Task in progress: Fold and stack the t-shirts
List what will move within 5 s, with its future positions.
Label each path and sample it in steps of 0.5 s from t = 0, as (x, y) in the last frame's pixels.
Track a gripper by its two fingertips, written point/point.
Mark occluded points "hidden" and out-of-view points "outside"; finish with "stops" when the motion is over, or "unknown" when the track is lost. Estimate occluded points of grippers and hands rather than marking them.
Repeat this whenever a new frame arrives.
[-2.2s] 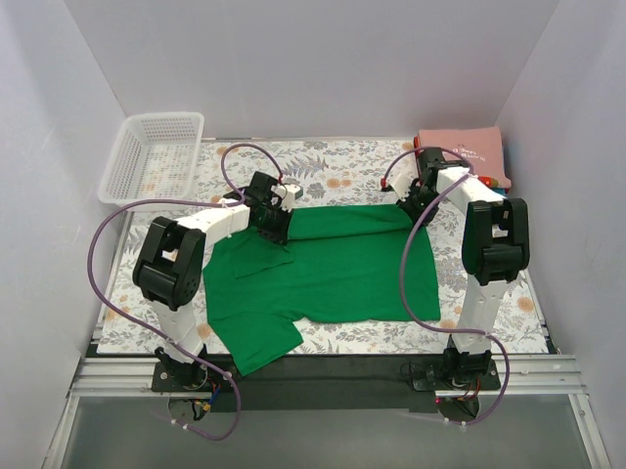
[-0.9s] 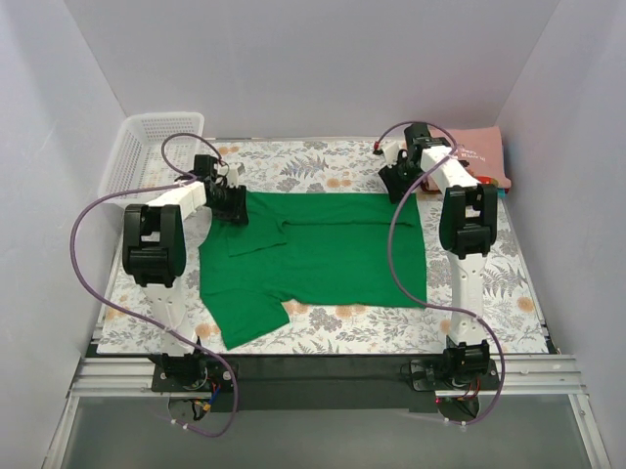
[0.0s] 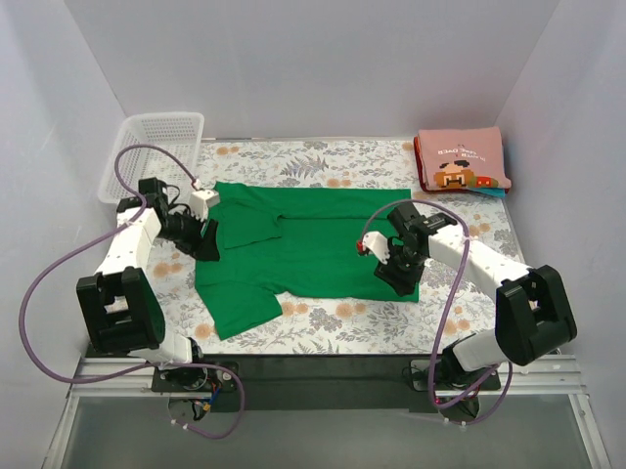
green t-shirt: (298, 250) (298, 250) (298, 250) (298, 250) (298, 250) (298, 250) (299, 251) (303, 255) (307, 245) (310, 237) (310, 234)
robot's left gripper: (207, 249)/(220, 257) (208, 261)/(219, 273) (210, 278)/(219, 292) (210, 279)/(217, 293) (210, 276)/(218, 290) (209, 290)/(216, 304) (210, 291)/(214, 302) (209, 304)/(209, 306) (206, 268)/(207, 269) (210, 245)/(211, 247) (212, 240)/(213, 241)
robot's right gripper: (399, 294)/(404, 280) (409, 305)/(414, 293) (417, 299)/(417, 299) (416, 299)/(419, 289) (411, 306)/(415, 294) (416, 298)/(416, 298) (416, 298)/(416, 298) (422, 299)/(422, 299) (429, 281)/(429, 281) (425, 253)/(425, 253) (421, 242)/(421, 242)

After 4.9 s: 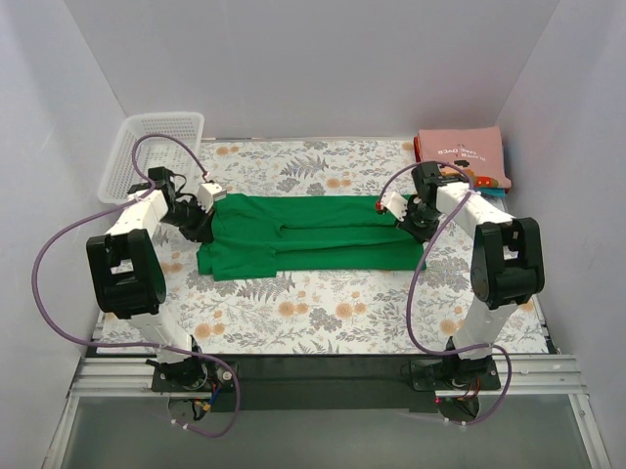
robot's left gripper: (212, 239)/(213, 240) (213, 238)/(215, 239) (204, 227)/(217, 236) (194, 250)/(210, 254) (202, 260)/(215, 262) (208, 272)/(211, 272) (206, 270)/(218, 272) (220, 285)/(230, 285) stops
robot's right gripper: (421, 242)/(421, 242) (419, 241)/(419, 241) (418, 238)/(425, 226) (418, 251)/(429, 243) (419, 262)/(428, 259) (432, 265)/(432, 265) (396, 237)/(404, 233) (310, 273)/(316, 269) (285, 282)/(293, 278) (272, 280)/(283, 276) (275, 277)/(277, 277)

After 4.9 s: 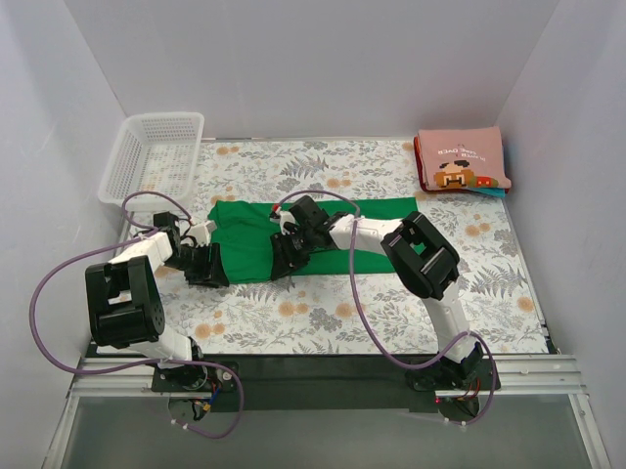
robot's left gripper: (216, 286)/(227, 284) (218, 285)/(224, 284) (221, 281)/(223, 281) (217, 255)/(219, 255) (222, 233)/(224, 233) (223, 221)/(225, 220) (223, 226)/(225, 225) (226, 224)/(228, 224) (229, 247)/(230, 246) (228, 259)/(229, 258) (223, 259)/(232, 256)
robot's right gripper: (271, 278)/(279, 276) (276, 277)/(276, 277) (276, 278)/(276, 278) (273, 265)/(273, 265) (276, 239)/(276, 239) (276, 237)/(276, 237) (277, 235)/(277, 235) (279, 236)/(279, 236) (281, 233)/(281, 233) (283, 237)/(283, 237) (282, 241)/(289, 242)

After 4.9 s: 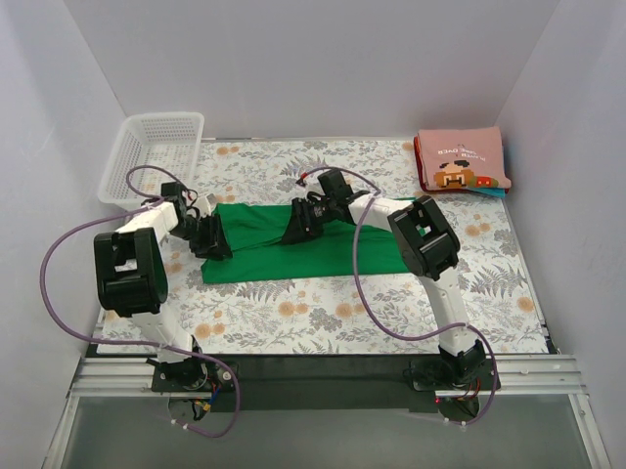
green t-shirt: (316, 239) (316, 239) (316, 239) (317, 232) (320, 231) (320, 242) (313, 252) (310, 254) (310, 254) (305, 247) (300, 239)
robot's left gripper: (223, 258)/(232, 255) (229, 234)/(234, 232) (236, 244)/(240, 242) (236, 219)/(240, 218) (237, 208)/(240, 208) (247, 236)/(249, 236) (260, 188)/(262, 188) (258, 185)/(264, 185) (260, 201)/(266, 201) (266, 196)/(271, 196) (277, 180)/(284, 179)
robot's right gripper: (281, 240)/(290, 242) (279, 225)/(280, 225) (283, 235)/(284, 235) (362, 193)/(365, 192) (395, 228)/(395, 228) (395, 262)/(395, 262) (349, 317)/(350, 313) (318, 224)/(320, 220) (309, 187)/(314, 185) (314, 192)/(317, 191) (340, 181)/(343, 180)

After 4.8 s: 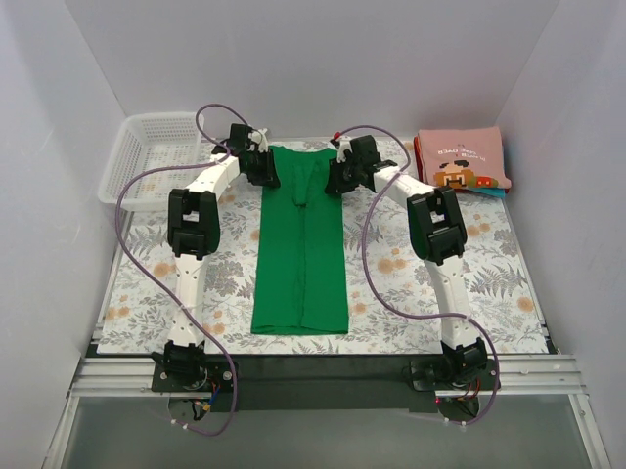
green t-shirt: (301, 242) (298, 235) (297, 234) (297, 234) (301, 231) (309, 225) stops
robot's left gripper: (273, 185)/(279, 185) (276, 178)/(284, 177) (276, 176)/(286, 175) (259, 184)/(270, 182) (269, 222)/(276, 220) (275, 218)/(282, 215) (259, 185)/(280, 188) (251, 193)/(272, 212) (271, 292)/(272, 314) (278, 290)/(278, 311) (277, 298)/(278, 312)
robot's right gripper: (327, 191)/(330, 190) (342, 176)/(346, 175) (336, 171)/(347, 170) (335, 167)/(344, 167) (318, 206)/(324, 206) (329, 192)/(336, 193) (337, 166)/(355, 156) (348, 204)/(360, 173) (351, 301)/(348, 283) (350, 307)/(347, 291) (345, 304)/(343, 297)

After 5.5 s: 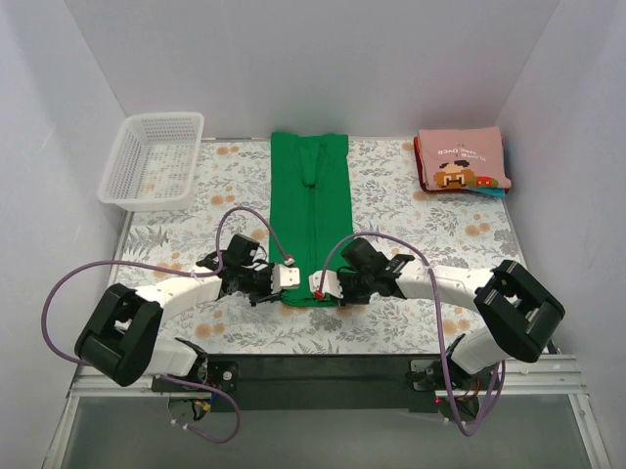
green t-shirt: (311, 222) (312, 218) (312, 213) (312, 207) (312, 200) (312, 194) (312, 194) (312, 191) (311, 192) (311, 221) (314, 254)
robot's left gripper: (280, 296)/(280, 299) (278, 296)/(278, 298) (279, 265)/(279, 267) (280, 223)/(281, 225) (277, 185)/(282, 199) (269, 196)/(276, 210) (278, 232)/(283, 249) (279, 239)/(281, 245) (278, 221)/(279, 224) (276, 262)/(276, 265) (271, 251)/(271, 253)
robot's right gripper: (343, 298)/(343, 298) (346, 298)/(346, 298) (345, 270)/(345, 270) (342, 224)/(342, 224) (339, 206)/(340, 188) (347, 200)/(350, 186) (341, 253)/(341, 240) (342, 243)/(342, 242) (346, 217)/(346, 217) (355, 264)/(355, 264) (352, 258)/(352, 258)

